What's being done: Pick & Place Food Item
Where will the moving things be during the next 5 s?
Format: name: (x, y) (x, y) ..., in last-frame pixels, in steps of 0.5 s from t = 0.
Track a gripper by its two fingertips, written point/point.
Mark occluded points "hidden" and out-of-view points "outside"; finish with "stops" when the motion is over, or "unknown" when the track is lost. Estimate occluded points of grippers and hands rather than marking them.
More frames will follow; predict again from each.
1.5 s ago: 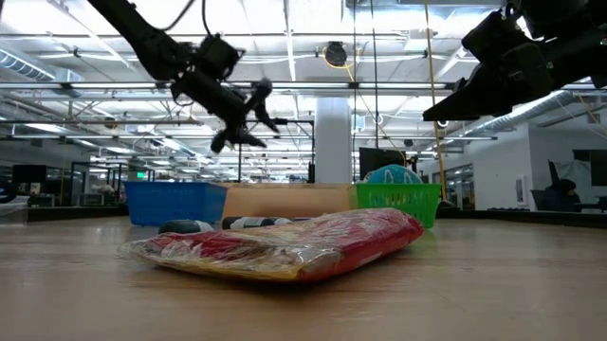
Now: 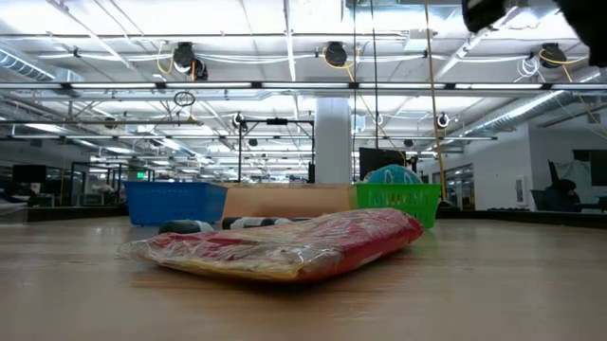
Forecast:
marker with blue end: hidden hidden hidden hidden hidden (409, 69) (402, 54) (396, 27) (391, 17) (388, 17) (386, 19)
robot's left gripper: outside outside outside outside outside outside outside (359, 23)/outside (365, 15)/outside (364, 17)/outside (377, 19)/outside
robot's right gripper: outside (439, 125)/(405, 123) (412, 228)/(382, 218) (432, 233)/(406, 231) (428, 231)/(415, 230) (424, 114)/(412, 119) (419, 44)/(410, 53) (403, 39)/(396, 47) (402, 32)/(395, 40) (400, 24)/(394, 32) (392, 31)/(387, 38)

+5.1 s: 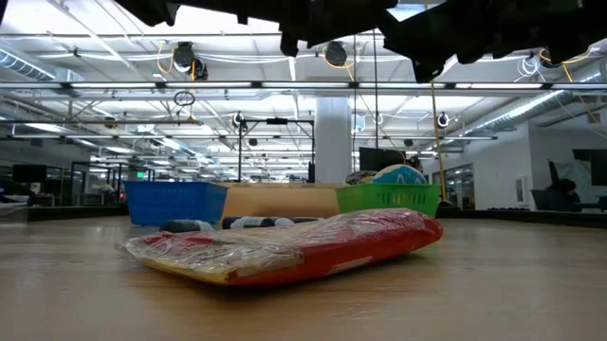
marker with blue end: (385, 19) (372, 12) (359, 5) (291, 59) (214, 134) hidden hidden hidden hidden hidden hidden
robot's left gripper: (376, 18)/outside (382, 12)/(387, 5) (363, 0)/outside (293, 50)/(297, 48) (209, 136)/(214, 134) (202, 161)/(208, 158) (191, 181)/(208, 175) (221, 98)/(235, 85) (244, 57)/(252, 38) (247, 77)/(257, 61) (250, 88)/(260, 75)
robot's right gripper: (392, 31)/(387, 39) (392, 31)/(386, 39) (392, 26)/(384, 37) (405, 26)/(396, 39) (420, 31)/(411, 42) (418, 25)/(409, 36) (419, 27)/(411, 39) (414, 28)/(403, 40) (343, 178)/(335, 176) (325, 225)/(316, 221) (324, 222)/(321, 221)

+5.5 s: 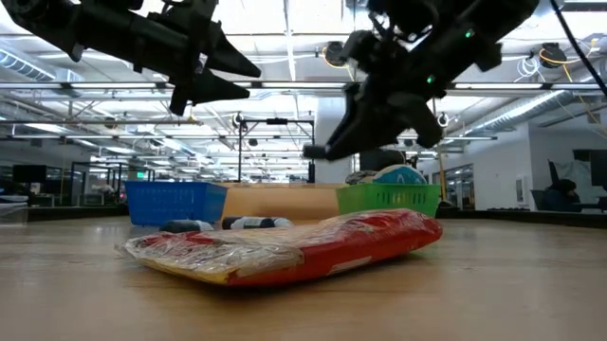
dark marker: (327, 152) (330, 105) (328, 104) (327, 103) (325, 101) (275, 107) (225, 113) (197, 145) (194, 168) hidden hidden
robot's left gripper: (251, 93)/(261, 73) (279, 109)/(289, 82) (328, 99)/(341, 72) (333, 106)/(345, 82) (333, 108)/(337, 100) (313, 107)/(318, 102) (239, 106)/(245, 103) (207, 152)/(214, 148) (205, 175)/(211, 172) (197, 187)/(212, 180) (214, 150)/(239, 134)
robot's right gripper: (333, 159)/(331, 157) (333, 109)/(333, 107) (330, 101)/(330, 98) (328, 95)/(328, 92) (329, 101)/(329, 96) (357, 95)/(357, 93) (393, 81)/(395, 82) (410, 64)/(411, 67) (411, 66)/(413, 69) (411, 66)/(413, 70) (407, 63)/(403, 73)

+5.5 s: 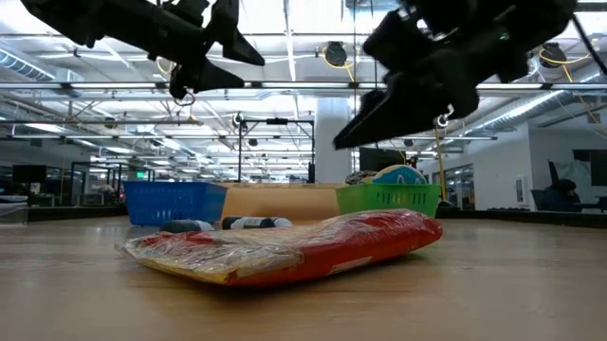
red plastic-wrapped food packet: (283, 246) (283, 246) (284, 246) (284, 247) (281, 240) (276, 223) (275, 219) (276, 223) (276, 223) (276, 227) (280, 241)
gray marker with black cap: (277, 224) (277, 224) (280, 212) (257, 224) (258, 224) hidden hidden hidden hidden hidden (282, 199)
robot's left gripper: (246, 82)/(264, 62) (251, 86)/(268, 64) (250, 89)/(268, 68) (250, 89)/(268, 68) (250, 89)/(268, 68) (250, 90)/(267, 69) (250, 91)/(267, 70) (249, 93)/(267, 72) stops
robot's right gripper: (352, 132)/(343, 136) (295, 195)/(285, 189) (297, 217)/(289, 213) (297, 217)/(286, 209) (296, 202)/(275, 197) (288, 223)/(270, 214) (309, 232)/(291, 225) (300, 225)/(287, 221) (286, 211)/(276, 209) (295, 223)/(289, 222) (294, 201)/(291, 201)

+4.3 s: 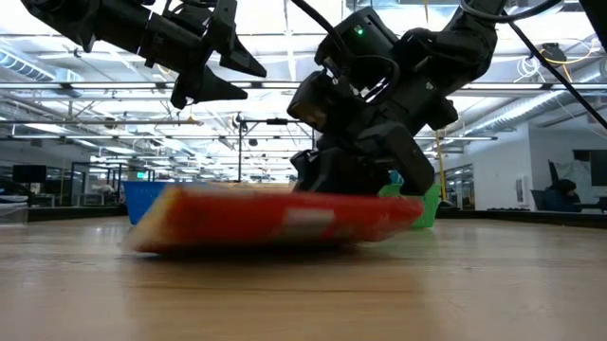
red plastic-wrapped food packet: (274, 219) (279, 240) stops
gray marker with black cap: hidden (265, 225) (309, 158) (331, 107) (334, 91) (336, 93) (339, 96) (302, 94) (244, 113) (216, 125) (194, 148)
robot's left gripper: (249, 94)/(266, 73) (248, 96)/(266, 75) (251, 96)/(268, 71) (289, 98)/(301, 58) (340, 98)/(357, 58) (345, 101)/(357, 69) (345, 101)/(348, 93) (317, 101)/(321, 96) (251, 118)/(255, 114) (219, 126)/(222, 121) (204, 152)/(208, 148)
robot's right gripper: (292, 219)/(284, 217) (291, 221)/(289, 220) (315, 152)/(313, 152) (341, 97)/(341, 95) (343, 93)/(343, 91) (346, 99)/(346, 97) (348, 101)/(348, 99) (351, 110)/(353, 107) (346, 104)/(349, 103) (383, 95)/(380, 103) (431, 84)/(424, 94)

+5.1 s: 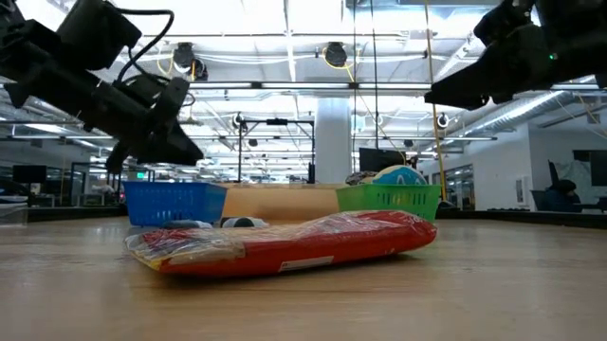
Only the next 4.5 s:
gray marker with black cap: (190, 155) (189, 169) (189, 169) (189, 169) hidden hidden hidden hidden hidden hidden
robot's left gripper: (200, 159)/(204, 155) (196, 172)/(202, 167) (196, 173)/(203, 167) (195, 172)/(202, 166) (203, 162)/(218, 150) (270, 74)/(279, 59) (210, 189)/(225, 184) (195, 225)/(209, 222) (189, 244)/(202, 243) (195, 241)/(206, 241)

